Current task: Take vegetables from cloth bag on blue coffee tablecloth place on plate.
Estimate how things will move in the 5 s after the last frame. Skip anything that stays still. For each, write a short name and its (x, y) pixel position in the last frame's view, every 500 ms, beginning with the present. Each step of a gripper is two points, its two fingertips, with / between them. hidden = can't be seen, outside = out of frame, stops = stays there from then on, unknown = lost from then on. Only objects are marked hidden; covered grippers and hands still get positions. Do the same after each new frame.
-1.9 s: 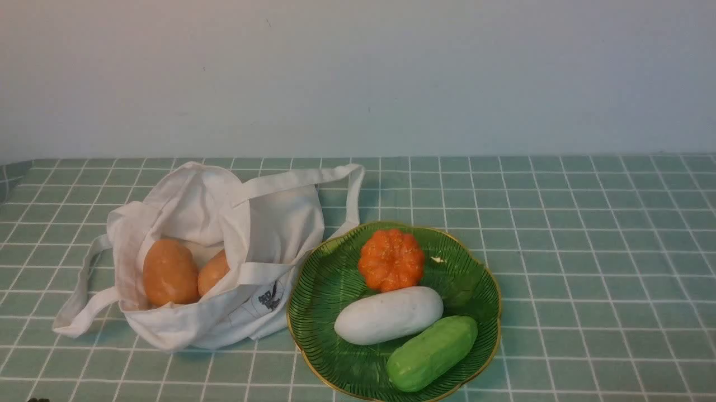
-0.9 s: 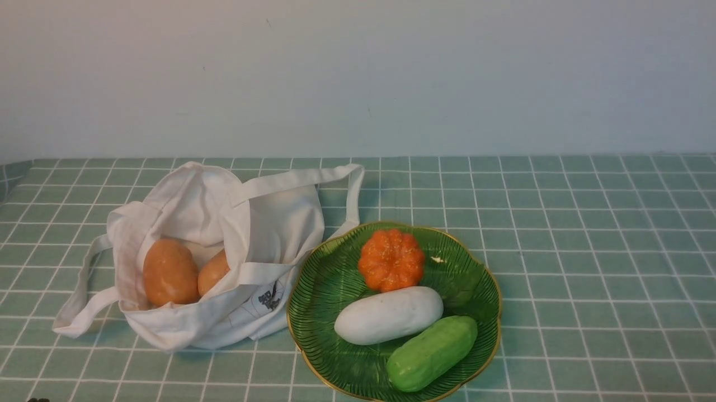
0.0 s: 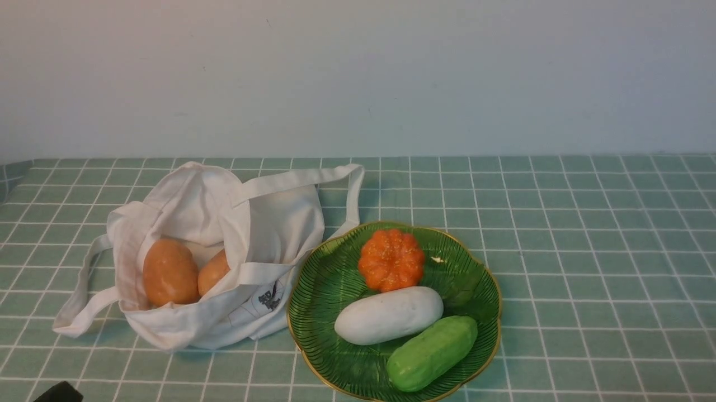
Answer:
lumpy brown potato: (222, 274) (222, 274) (222, 274) (222, 274) (222, 274) (227, 276) (228, 262) (229, 255) (234, 256) (243, 259) (226, 247)
robot's left gripper: (65, 399)/(65, 399) (45, 351)/(45, 351) (131, 315)/(131, 315) (186, 274)/(188, 274) (198, 267)/(213, 269) (211, 258)/(246, 284) (194, 235)/(235, 255) (173, 218)/(215, 241) (179, 229)/(223, 245) (221, 252)/(265, 262) (228, 259)/(265, 269)

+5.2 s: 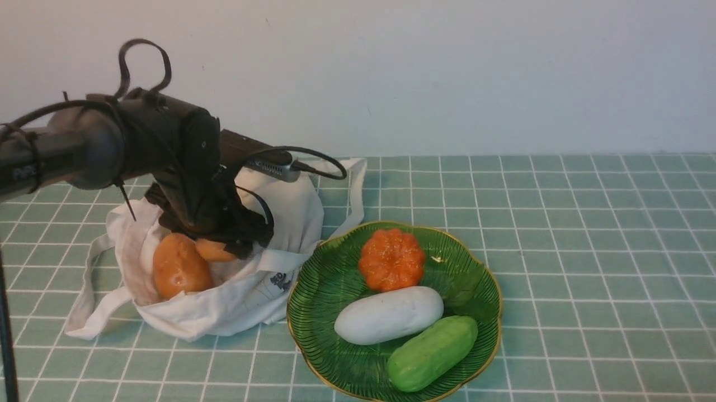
lumpy brown potato: (219, 242) (143, 237) (304, 265) (368, 280) (378, 284) (383, 278) (389, 277) stops
robot's left gripper: (205, 234)/(242, 249) (124, 227)/(169, 248) (288, 259)/(330, 277) (350, 273)/(391, 297) (345, 275)/(400, 308) (347, 180)/(373, 199) (232, 222)/(232, 222) (102, 352)/(102, 352) (75, 361)/(75, 361) (122, 399)/(122, 399) (52, 359)/(52, 359)

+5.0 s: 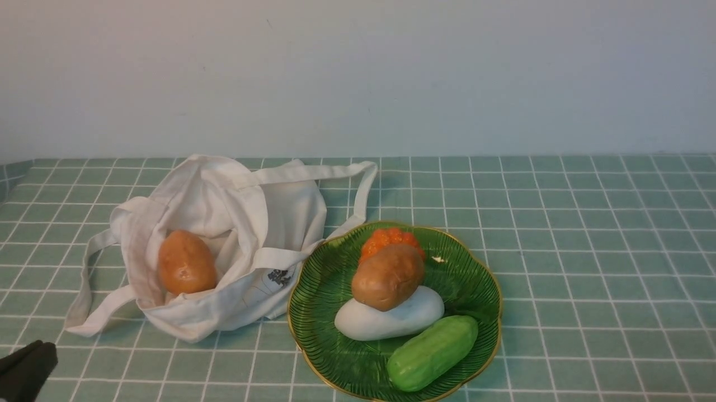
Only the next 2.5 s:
robot's left gripper: (52, 359)/(52, 359) (27, 394)/(27, 394) outside stops

